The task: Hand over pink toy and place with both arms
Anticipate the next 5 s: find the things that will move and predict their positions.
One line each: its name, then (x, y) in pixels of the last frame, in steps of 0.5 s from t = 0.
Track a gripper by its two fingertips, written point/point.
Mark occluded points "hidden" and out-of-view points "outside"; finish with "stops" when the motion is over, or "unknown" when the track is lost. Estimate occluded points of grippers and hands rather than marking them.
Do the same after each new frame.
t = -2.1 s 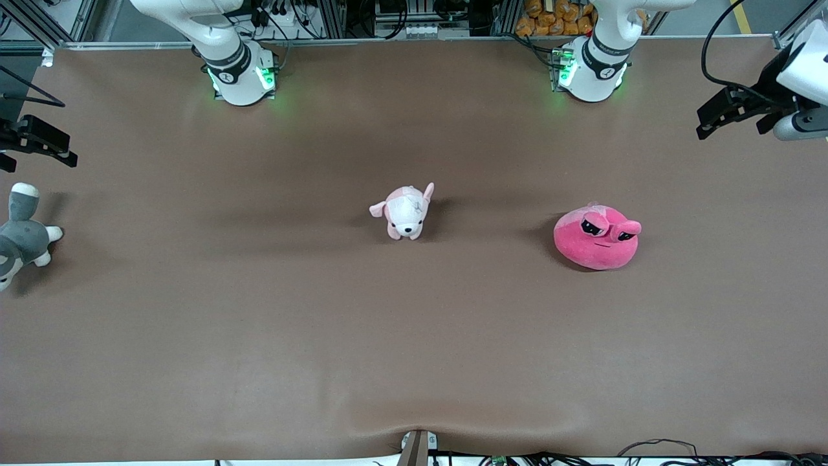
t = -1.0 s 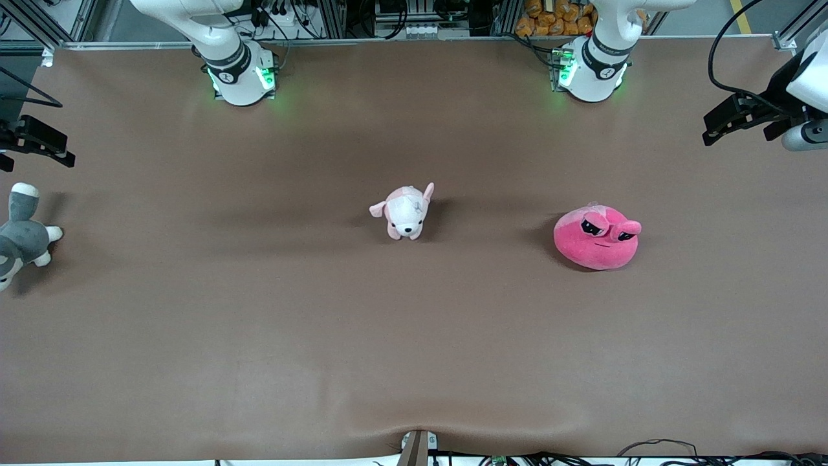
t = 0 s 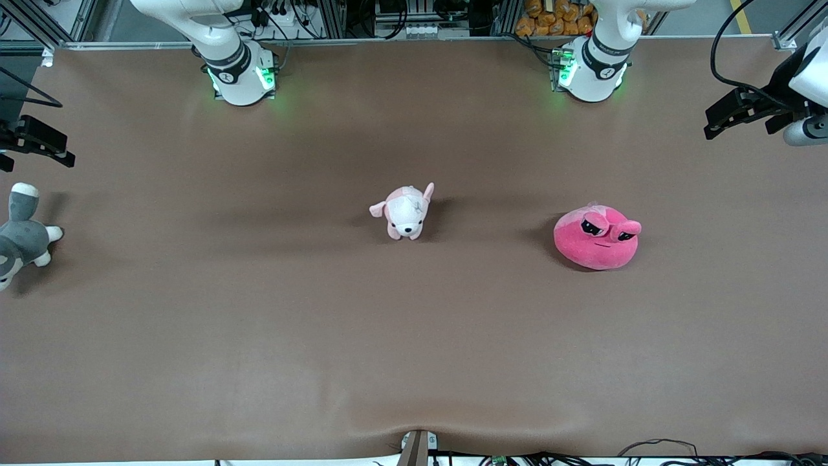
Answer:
robot's left gripper: (711, 137)/(768, 130) (709, 134)/(766, 127) (708, 132)/(764, 125) (708, 130)/(764, 123) (710, 131)/(765, 123) (714, 132)/(769, 123) (712, 138)/(765, 125) (679, 177)/(725, 162) (648, 214)/(679, 184) (632, 239)/(646, 202) (625, 245)/(633, 208)

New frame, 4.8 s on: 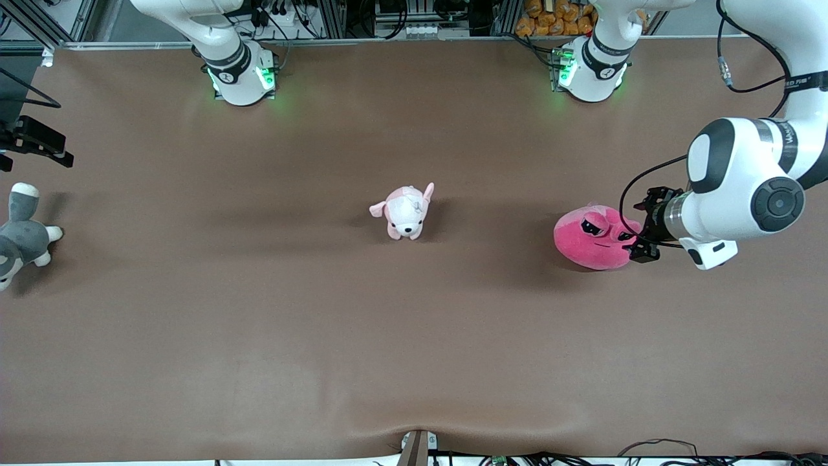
bright pink plush toy: (596, 237) (596, 237) (583, 236) (567, 235) (532, 230) (468, 218) (404, 207) (354, 200) (332, 200) stops
robot's left gripper: (629, 244)/(639, 206) (627, 242)/(632, 211) (622, 232)/(623, 225) (611, 229)/(611, 224) (548, 211)/(548, 205) (471, 180)/(471, 174) (408, 177)/(406, 171) (363, 171)/(361, 165) (342, 173)/(340, 167) stops
robot's right gripper: (13, 166)/(70, 162) (13, 167)/(70, 163) (13, 167)/(70, 163) (14, 167)/(70, 163) (20, 175)/(76, 171) (10, 199)/(69, 196) (51, 189)/(97, 202) (159, 147)/(173, 189) (272, 136)/(277, 186) (289, 161)/(287, 197) (285, 184)/(285, 189)

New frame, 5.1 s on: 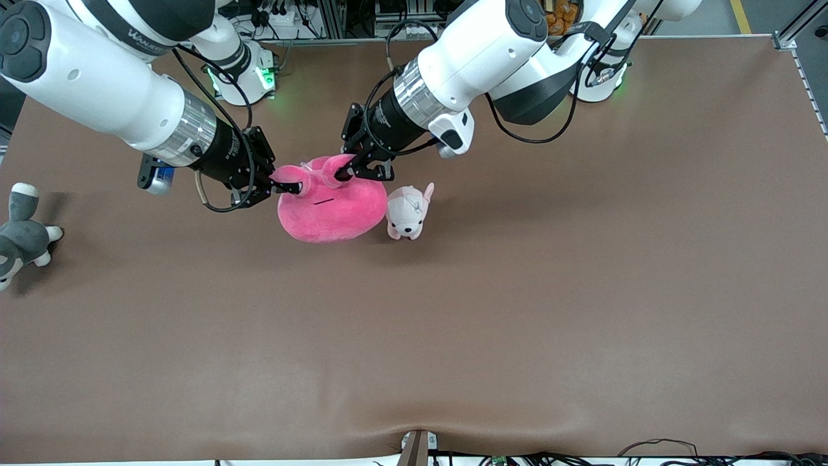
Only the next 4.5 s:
bright pink plush toy: (331, 199) (280, 223) (201, 255) (175, 277) (172, 276) (168, 280) stops
robot's left gripper: (340, 172)/(337, 164) (362, 184)/(351, 151) (471, 207)/(466, 159) (598, 214)/(623, 175) (669, 204)/(717, 179) (707, 193)/(762, 175) (742, 153)/(798, 140) (734, 147)/(789, 135) stops
robot's right gripper: (284, 185)/(284, 189) (248, 202)/(247, 206) (154, 234)/(153, 237) (126, 269)/(126, 272) (129, 259)/(128, 269) (92, 241)/(93, 281) (80, 203)/(100, 238) (18, 171)/(76, 169) (31, 159)/(84, 154) (16, 157)/(73, 152)

